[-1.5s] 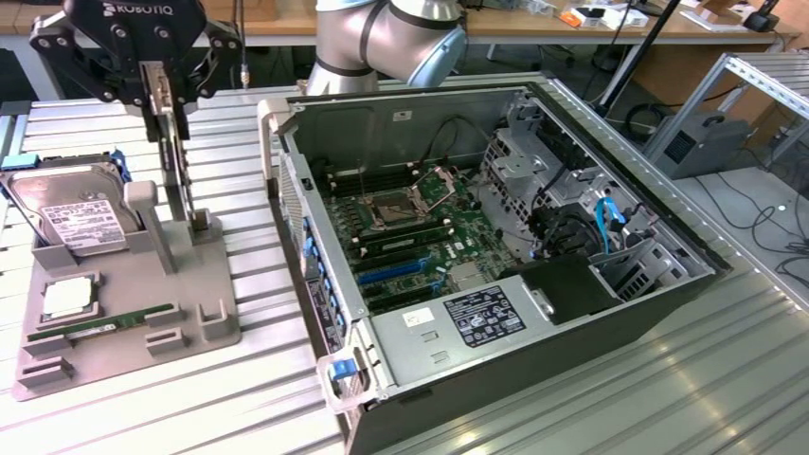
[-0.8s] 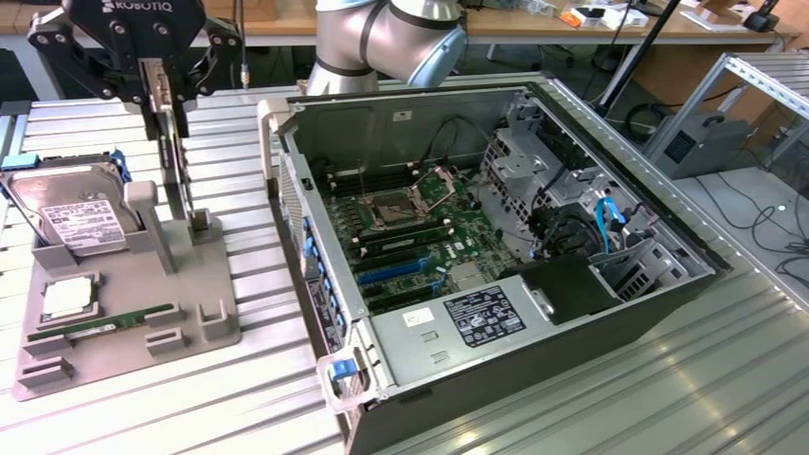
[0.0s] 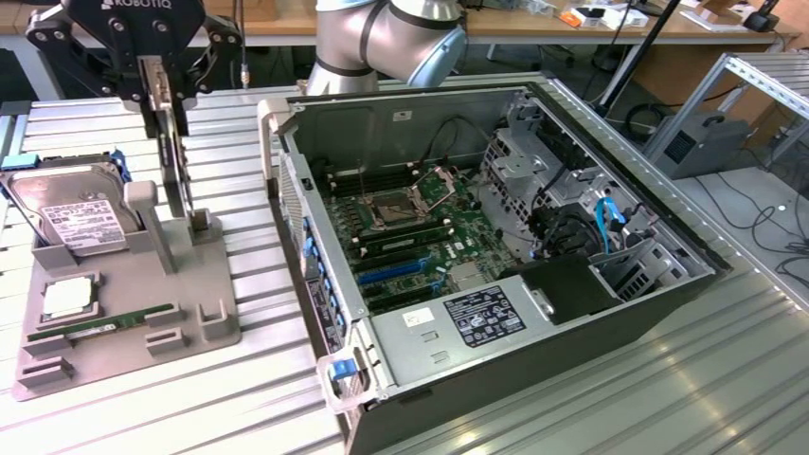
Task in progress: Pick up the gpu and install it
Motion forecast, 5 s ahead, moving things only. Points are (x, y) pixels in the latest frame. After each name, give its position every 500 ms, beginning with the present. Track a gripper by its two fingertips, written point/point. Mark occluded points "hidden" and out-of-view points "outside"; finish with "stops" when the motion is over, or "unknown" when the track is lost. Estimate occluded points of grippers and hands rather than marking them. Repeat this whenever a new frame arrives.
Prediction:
graphics card: (173, 152) (172, 151) (172, 149) (171, 148) (170, 146) (170, 144) (173, 141) (183, 139) (194, 138) (198, 140) (204, 140)
gripper: (178, 128)/(156, 129) (178, 127)/(156, 128) (178, 125)/(155, 127) (177, 124)/(155, 126) (177, 122)/(154, 123) (176, 118)/(153, 119) (177, 116)/(154, 117) (190, 114)/(168, 115) (199, 113)/(177, 114) (202, 117)/(180, 118) (206, 117)/(184, 118)

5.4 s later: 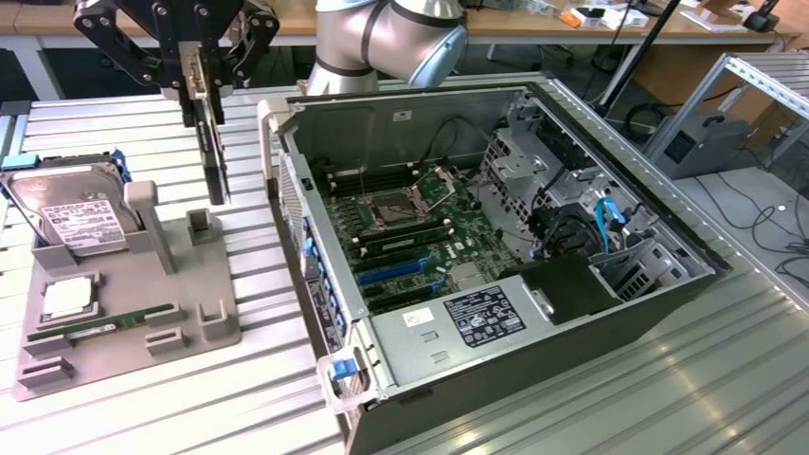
graphics card: (210, 139) (213, 139) (221, 138) (232, 137) (243, 136) (252, 135) (259, 134) (266, 133) (273, 133) (280, 132) (287, 131)
gripper: (214, 117)/(193, 118) (215, 117)/(194, 118) (224, 116)/(203, 117) (236, 115)/(216, 116) (244, 114)/(224, 116) (253, 114)/(233, 115) (259, 113)/(239, 115) (268, 112)/(248, 114) (274, 112)/(255, 113) (280, 111)/(261, 113) (288, 111)/(269, 112)

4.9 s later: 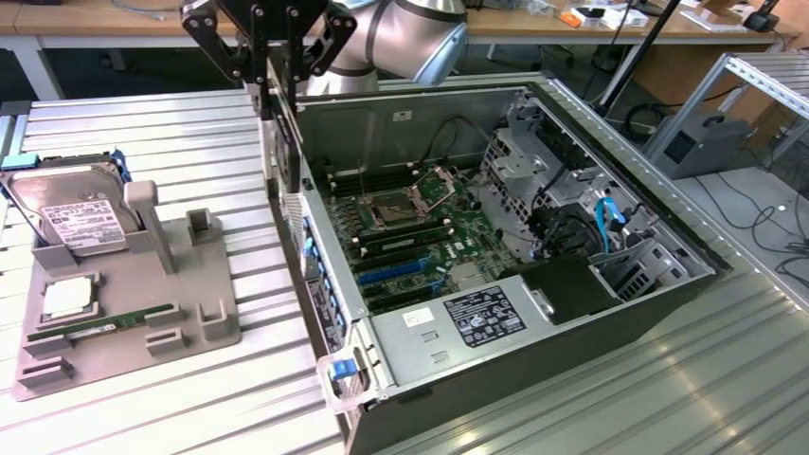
graphics card: (286, 131) (291, 131) (298, 130) (307, 129) (315, 129) (326, 129) (335, 127) (343, 126) (351, 125) (358, 124) (364, 124)
gripper: (286, 111)/(267, 112) (292, 110)/(273, 112) (297, 110)/(279, 111) (307, 109)/(289, 110) (313, 108)/(295, 110) (325, 108)/(307, 109) (334, 107)/(316, 108) (342, 106)/(325, 107) (350, 105)/(333, 107) (356, 105)/(339, 106) (363, 104)/(347, 106)

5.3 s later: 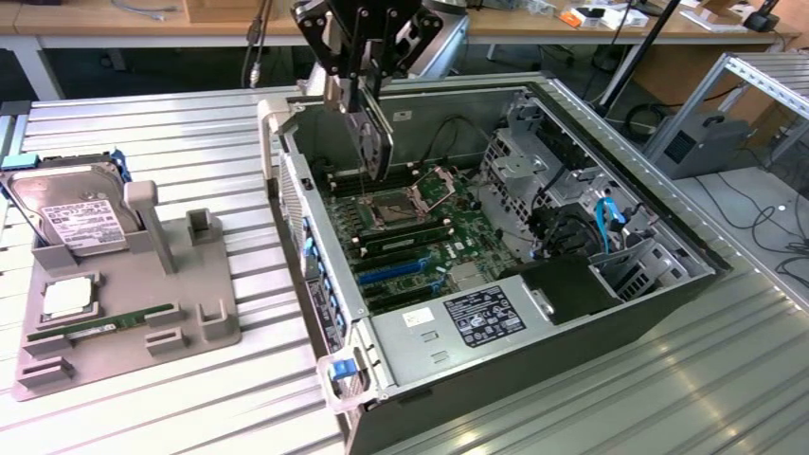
graphics card: (368, 124) (375, 123) (382, 123) (388, 123) (394, 122) (399, 121) (404, 121) (408, 121) (413, 121) (415, 121) (419, 122)
gripper: (367, 104)/(351, 105) (375, 104)/(359, 105) (380, 103)/(364, 105) (388, 104)/(372, 105) (392, 104)/(377, 105) (399, 104)/(383, 105) (404, 104)/(389, 105) (408, 104)/(393, 105) (413, 104)/(398, 105) (415, 104)/(401, 105) (420, 104)/(406, 106)

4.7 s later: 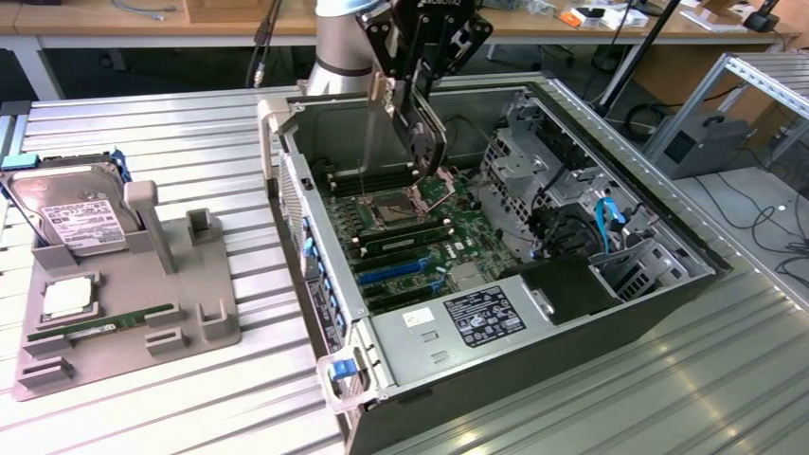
graphics card: (416, 121) (421, 122) (427, 122) (432, 123) (438, 126) (444, 129) (449, 132) (455, 134) (461, 136) (472, 138) (479, 145)
gripper: (416, 104)/(402, 105) (423, 104)/(409, 106) (429, 105)/(415, 106) (434, 107)/(420, 108) (440, 110)/(426, 111) (445, 113)/(431, 114) (451, 117)/(437, 118) (458, 119)/(445, 120) (465, 121)/(452, 122) (475, 122)/(462, 124) (485, 125)/(472, 127)

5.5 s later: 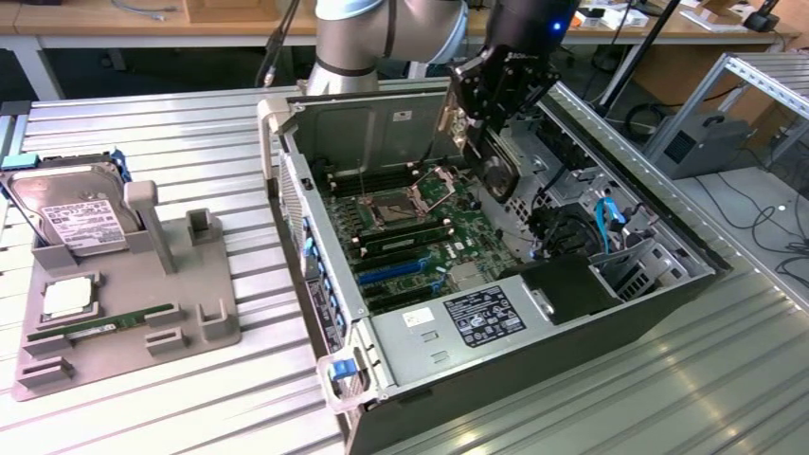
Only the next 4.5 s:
graphics card: (484, 155) (486, 162) (488, 168) stops
gripper: (487, 138)/(475, 139) (490, 150)/(478, 151) stops

